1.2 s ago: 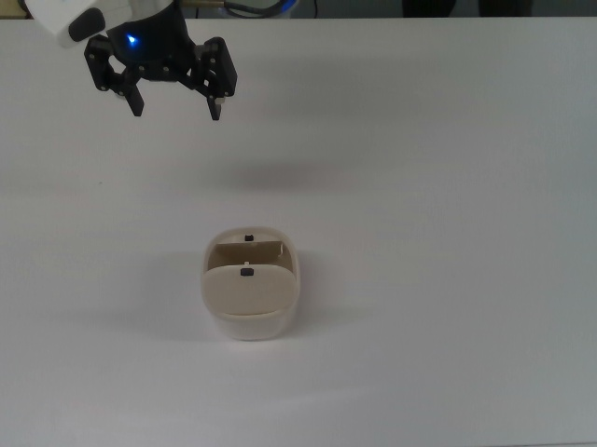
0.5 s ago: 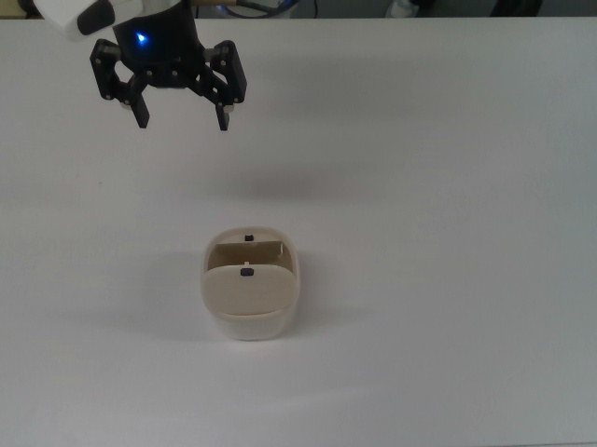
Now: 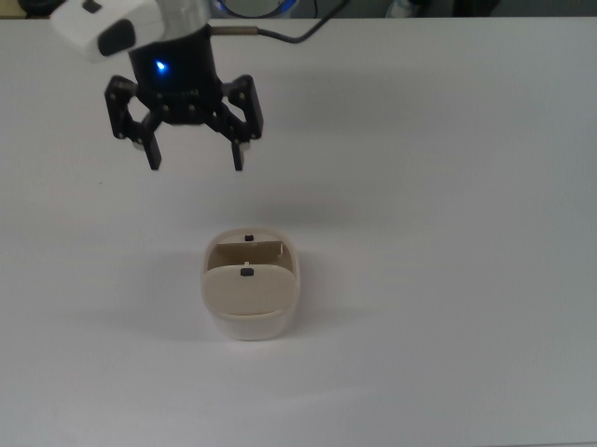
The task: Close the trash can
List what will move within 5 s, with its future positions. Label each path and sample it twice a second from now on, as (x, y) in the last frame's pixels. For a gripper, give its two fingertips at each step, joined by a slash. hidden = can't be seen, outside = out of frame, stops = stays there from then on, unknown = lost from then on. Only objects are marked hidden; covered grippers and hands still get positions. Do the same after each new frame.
beige trash can lid: (249, 290) (249, 290) (249, 290) (249, 289) (249, 283) (249, 274) stops
gripper: (159, 166)/(235, 167) (174, 226)/(237, 230) (194, 261)/(244, 267) (218, 278)/(224, 279) (224, 282)/(225, 282) (233, 264)/(234, 264) (238, 254)/(239, 254) (240, 256)/(241, 256) (240, 257)/(241, 257) (240, 257)/(241, 257) (222, 252)/(249, 252)

